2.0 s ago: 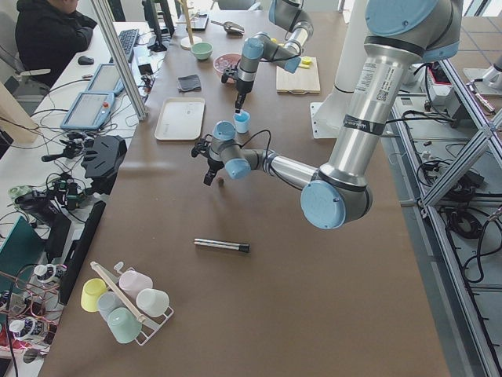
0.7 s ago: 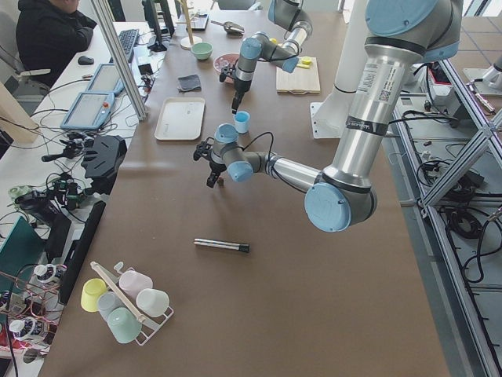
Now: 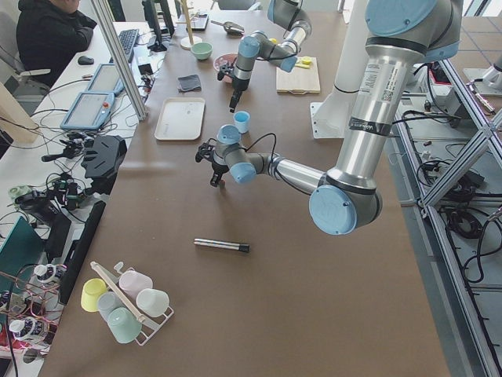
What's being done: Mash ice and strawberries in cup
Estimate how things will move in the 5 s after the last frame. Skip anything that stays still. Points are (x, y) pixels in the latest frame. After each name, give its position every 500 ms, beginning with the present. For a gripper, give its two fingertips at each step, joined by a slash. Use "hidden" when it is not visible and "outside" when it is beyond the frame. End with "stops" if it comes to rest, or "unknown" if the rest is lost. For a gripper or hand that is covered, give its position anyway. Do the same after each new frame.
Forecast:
small red strawberry: (222, 183) (224, 184) (226, 184) (227, 185) (227, 185) (227, 184) (227, 184) (227, 182) (231, 159) (236, 126) (238, 108)
robot's left gripper: (214, 186)/(218, 179) (218, 185)/(220, 181) (219, 182)/(219, 182) (218, 183)/(221, 176) (220, 190)/(227, 175) (225, 189)/(230, 174) (226, 186)/(230, 177) (227, 182)/(229, 176) (227, 152)/(229, 147) (235, 112)/(236, 106) (239, 111)/(241, 106)
robot's right gripper: (232, 113)/(236, 104) (230, 112)/(235, 103) (230, 112)/(235, 103) (230, 112)/(234, 103) (230, 112)/(234, 104) (230, 113)/(235, 104) (230, 112)/(235, 104) (231, 112)/(235, 103) (228, 95)/(233, 87) (227, 56)/(229, 50) (239, 34)/(239, 29)

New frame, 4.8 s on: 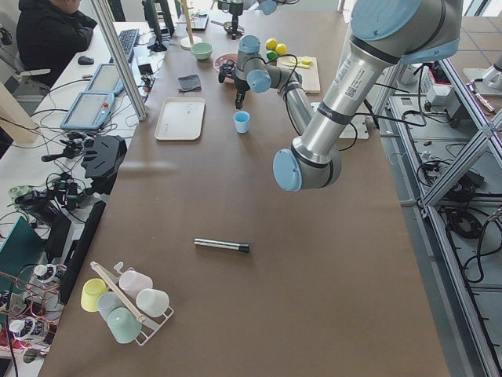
robot's left gripper: (238, 109)/(240, 104) (239, 114)/(241, 109) (239, 117)/(241, 112) (238, 117)/(240, 112) (234, 118)/(239, 106) (209, 147)/(215, 132) (197, 204)/(203, 186) (203, 248)/(209, 228) (205, 255)/(211, 235) (207, 256)/(213, 236) (209, 256)/(214, 238)
robot's right gripper: (233, 43)/(233, 37) (245, 26)/(244, 22) (250, 18)/(248, 14) (250, 17)/(248, 14) (250, 16)/(248, 13) (250, 16)/(248, 12) (251, 15)/(249, 13) stops

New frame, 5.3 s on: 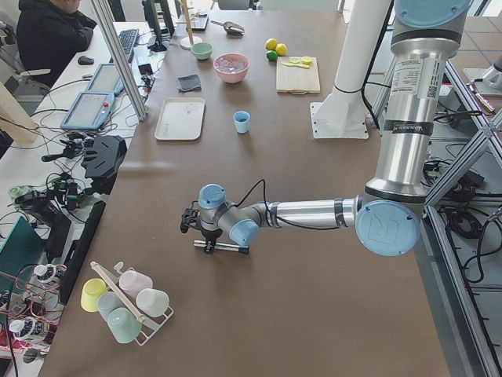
steel muddler with black tip: (222, 247) (220, 238) (212, 192) (203, 143) (199, 100) (219, 83) (225, 87) (228, 94) stops
robot's left gripper: (211, 252)/(214, 242) (212, 243)/(213, 237) (188, 205)/(190, 199) (172, 146)/(174, 140) (194, 88)/(196, 84) (213, 78)/(215, 74) (220, 87)/(222, 83) (221, 93)/(223, 90) (220, 99)/(222, 96) (216, 86)/(219, 83) (212, 92)/(214, 89)

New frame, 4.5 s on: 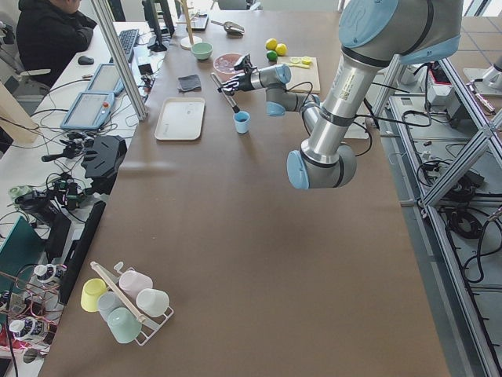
steel muddler with black tip: (225, 93) (225, 94) (224, 96) (228, 99) (233, 103) (223, 114) (211, 125) (200, 137) (212, 219) (219, 259) (220, 262)
robot's left gripper: (216, 86)/(219, 83) (212, 92)/(214, 89) (217, 94)/(219, 91) (216, 90)/(219, 87) (225, 100)/(227, 97) (227, 102)/(230, 98) (212, 92)/(215, 89) (188, 148)/(192, 144) (201, 242)/(204, 236) (213, 267)/(215, 260) (213, 270)/(215, 264)
robot's right gripper: (248, 12)/(251, 7) (247, 12)/(250, 7) (247, 12)/(249, 7) (247, 13)/(249, 8) (245, 14)/(248, 9) (244, 15)/(247, 9) (244, 14)/(246, 8) (239, 12)/(241, 7) (234, 14)/(234, 9) (235, 18)/(234, 13) (237, 19)/(235, 14)

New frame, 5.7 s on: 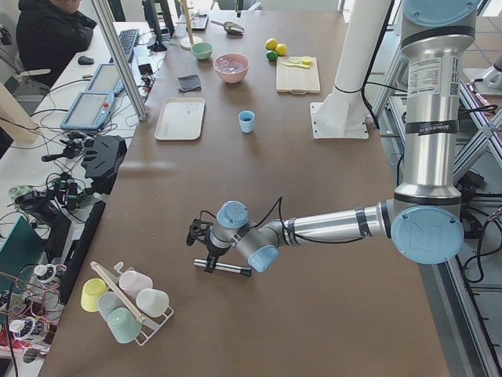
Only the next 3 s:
robot's left gripper: (208, 267)/(212, 253) (198, 249)/(205, 227) (175, 218)/(185, 193) (179, 222)/(188, 193) (185, 240)/(194, 211) stops
robot's right gripper: (239, 20)/(238, 15) (240, 18)/(238, 13) (243, 12)/(242, 8) (247, 19)/(246, 14) (244, 14)/(245, 10) outside outside

